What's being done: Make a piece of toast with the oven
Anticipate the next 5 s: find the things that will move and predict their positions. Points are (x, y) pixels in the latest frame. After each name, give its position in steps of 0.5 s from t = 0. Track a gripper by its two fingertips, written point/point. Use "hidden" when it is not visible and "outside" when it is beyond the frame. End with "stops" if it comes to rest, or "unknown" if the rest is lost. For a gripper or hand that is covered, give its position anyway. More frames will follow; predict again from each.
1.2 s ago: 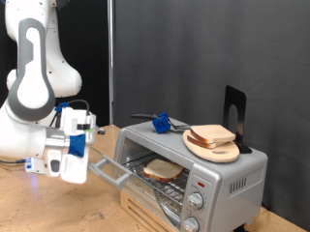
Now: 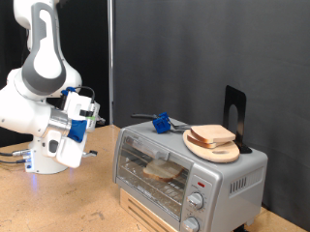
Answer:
gripper: (96, 152)/(103, 125) (91, 153)/(100, 125) (92, 162)/(102, 132) (99, 174)/(111, 142) (105, 178)/(116, 145) (99, 191)/(110, 158) (108, 201)/(119, 167) (119, 219)/(130, 184) (126, 230)/(137, 193) outside/(156, 214) outside/(169, 218)

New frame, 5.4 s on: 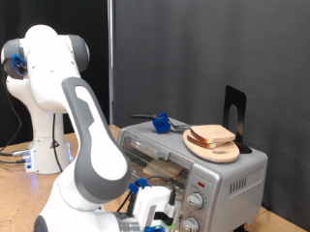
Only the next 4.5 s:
gripper: outside/(179, 218) outside/(188, 217) outside/(194, 216) outside/(193, 219) (188, 230)/(189, 225) (188, 230)/(189, 225) (188, 229)/(188, 225) (188, 229)/(188, 225) outside/(184, 228) outside/(171, 216)

